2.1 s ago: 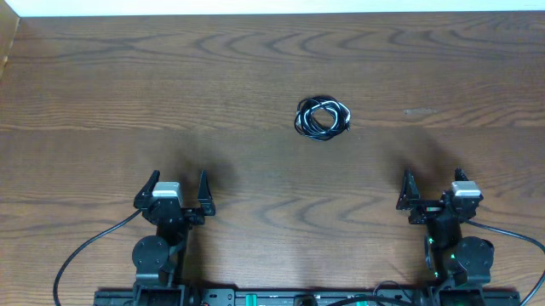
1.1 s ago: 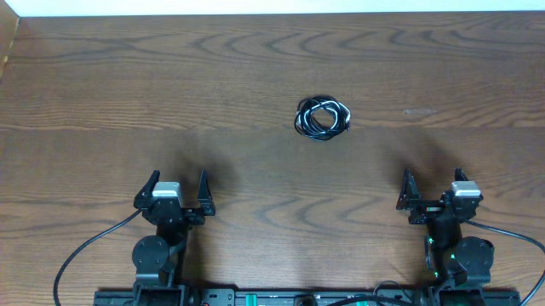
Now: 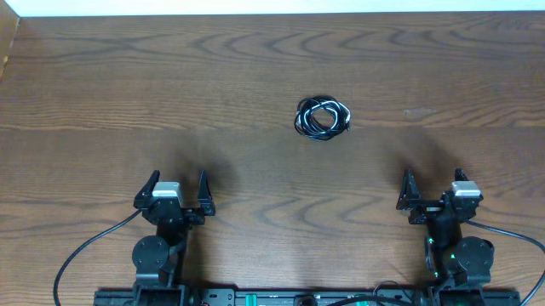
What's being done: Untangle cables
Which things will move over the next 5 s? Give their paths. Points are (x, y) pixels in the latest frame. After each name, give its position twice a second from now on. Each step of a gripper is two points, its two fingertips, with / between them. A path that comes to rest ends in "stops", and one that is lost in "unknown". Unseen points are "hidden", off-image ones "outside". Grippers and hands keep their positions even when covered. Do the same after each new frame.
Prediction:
robot's left gripper: (159, 173)/(203, 174) (159, 173)/(204, 174) (159, 173)/(204, 174) (159, 173)/(203, 174) (159, 173)/(203, 174) (162, 177)/(204, 176) (162, 172)/(205, 171) (164, 174)/(208, 172) (168, 168)/(211, 165) (195, 122)/(237, 124) (259, 95)/(293, 102)
robot's right gripper: (407, 170)/(453, 170) (407, 170)/(453, 170) (407, 170)/(453, 170) (407, 170)/(453, 170) (407, 170)/(453, 170) (405, 173)/(450, 173) (404, 166)/(449, 167) (393, 153)/(437, 154) (380, 122)/(419, 120) (377, 120)/(418, 117) (387, 126)/(431, 124)

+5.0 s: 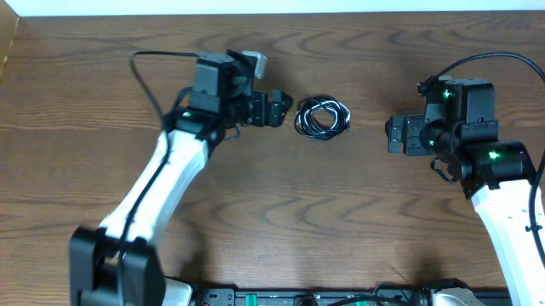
black cable: (321, 118) (321, 118) (321, 118) (319, 137) (314, 151) (311, 153) (311, 155) (311, 157) (286, 154) (302, 159) (311, 170)
white cable: (324, 116) (324, 116) (324, 116) (324, 138) (321, 153) (318, 156) (317, 158) (317, 159) (292, 156) (307, 162) (316, 171)
robot's left gripper: (259, 95)/(293, 102) (283, 102)/(317, 112) (293, 121)/(322, 127) (298, 140)/(299, 140) (315, 142)/(316, 143) (304, 145)/(306, 145) (301, 145)/(302, 145) (292, 152)/(293, 153) (259, 149)/(261, 149) (291, 156)/(292, 156) (296, 158)/(297, 159)
robot's right gripper: (387, 126)/(431, 124) (387, 128)/(432, 127) (386, 132)/(429, 132) (383, 133)/(427, 132) (366, 132)/(399, 131) (336, 144)/(358, 142) (320, 149)/(332, 147) (331, 152)/(331, 152) (376, 130)/(376, 130) (341, 134)/(357, 133) (321, 157)/(337, 156)

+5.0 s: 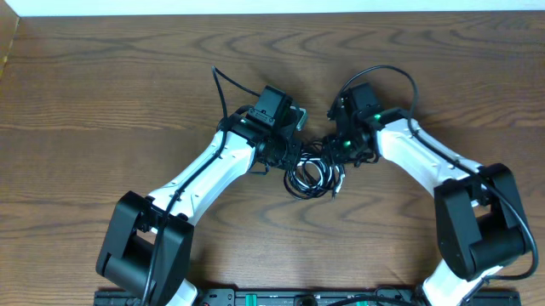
black cable: (311, 170) (310, 171) (310, 171) (310, 171) (310, 171) (310, 171) (310, 171) (309, 170) (307, 169) (305, 164) (305, 157)
white cable: (316, 171) (315, 172) (315, 172) (315, 172) (315, 172) (315, 172) (315, 172) (314, 171) (312, 170) (321, 162) (339, 147)
robot's left gripper: (296, 158)/(297, 159) (294, 157)/(296, 158) (294, 157)/(296, 158) (294, 157)/(296, 157) (294, 157)/(296, 157) (294, 157)/(296, 157) (294, 157)/(295, 157) (293, 156)/(294, 157) (293, 155)/(295, 156) (286, 159)/(287, 159) (270, 158)/(272, 158)
robot's right gripper: (321, 157)/(337, 156) (321, 164)/(335, 161) (324, 164)/(337, 160) (319, 166)/(334, 162) (319, 166)/(334, 162) (318, 167)/(335, 162) (316, 168)/(338, 162) (315, 165)/(336, 159) (321, 163)/(326, 162) (332, 163)/(332, 163) (398, 135)/(398, 135)

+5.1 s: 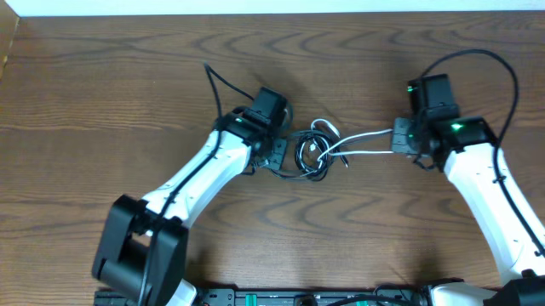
black cable: (305, 156) (280, 156) (277, 155) (306, 154) (326, 151) (340, 147) (372, 139) (386, 133) (371, 134) (362, 135) (357, 137)
white cable: (342, 144) (311, 148) (304, 151) (330, 156) (353, 154) (374, 147) (400, 146) (406, 146) (385, 145) (374, 145) (365, 144)
robot's left gripper: (267, 154)/(269, 155) (259, 120)/(261, 120) (318, 130)/(319, 131) (328, 128)/(329, 128) (296, 142)/(298, 142) (285, 148)/(297, 151) (280, 151)/(312, 157) (317, 145)/(345, 149) (335, 147)/(358, 150) (340, 145)/(363, 133) (338, 125)/(353, 116)
robot's right gripper: (411, 137)/(411, 137) (430, 136)/(447, 142) (360, 140)/(388, 137) (347, 142)/(349, 141) (363, 146)/(363, 146) (397, 132)/(397, 132) (419, 122)/(419, 122) (403, 119)/(403, 119) (389, 114)/(389, 114) (379, 111)/(379, 111) (373, 113)/(373, 113)

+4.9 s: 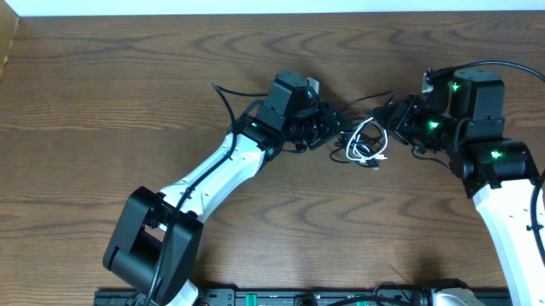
black cable: (358, 137) (353, 139) (341, 151) (332, 165) (332, 165) (331, 165) (328, 164) (326, 161) stops
white cable: (365, 144) (364, 145) (356, 153) (344, 167) (344, 167) (342, 167) (335, 170) (334, 168) (334, 168) (337, 168) (340, 169)
robot's left gripper: (339, 129)/(351, 121) (335, 129)/(350, 118) (318, 152)/(332, 145) (272, 167)/(287, 165) (287, 162)/(302, 162) (296, 176)/(319, 181) (302, 197)/(325, 204) (301, 195)/(326, 204) (301, 191)/(326, 201) (315, 188)/(342, 202) (316, 181)/(332, 191)
robot's right gripper: (374, 113)/(374, 113) (366, 108)/(366, 108) (369, 108)/(369, 108) (404, 127)/(404, 127) (377, 159)/(390, 162) (355, 157)/(366, 158) (339, 159)/(353, 158) (337, 154)/(357, 150) (330, 153)/(354, 148) (332, 153)/(357, 147) (338, 153)/(360, 147)

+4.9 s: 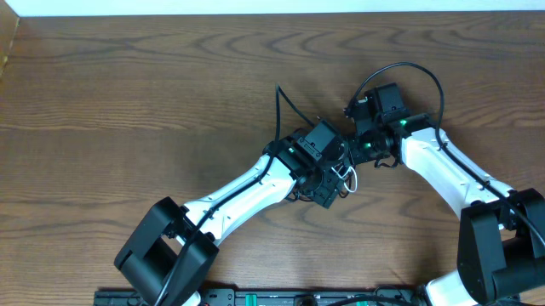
black cable: (324, 160) (324, 157) (331, 161) (324, 170) (330, 155) (305, 133) (305, 124) (300, 118) (293, 139) (301, 166) (301, 166)
white cable: (339, 169) (344, 167) (346, 165) (337, 165) (349, 154) (377, 140) (397, 124) (413, 120) (347, 150) (347, 160) (347, 160)
robot's left gripper: (313, 181)/(336, 196) (324, 180)/(325, 181) (332, 151)/(334, 151) (336, 136)/(337, 137) (304, 131)/(306, 131) (220, 109)/(222, 109) (182, 105)/(183, 104) (151, 106)/(152, 105) (204, 107)/(208, 105) (240, 123)/(272, 122) (303, 141)/(332, 149)
robot's right gripper: (336, 153)/(360, 147) (347, 144)/(372, 146) (338, 146)/(360, 147) (323, 153)/(344, 149) (359, 140)/(359, 140) (436, 121)/(436, 121) (480, 110)/(480, 110) (524, 122)/(524, 122) (443, 119)/(445, 119) (396, 121)/(415, 119) (374, 130)/(393, 128)

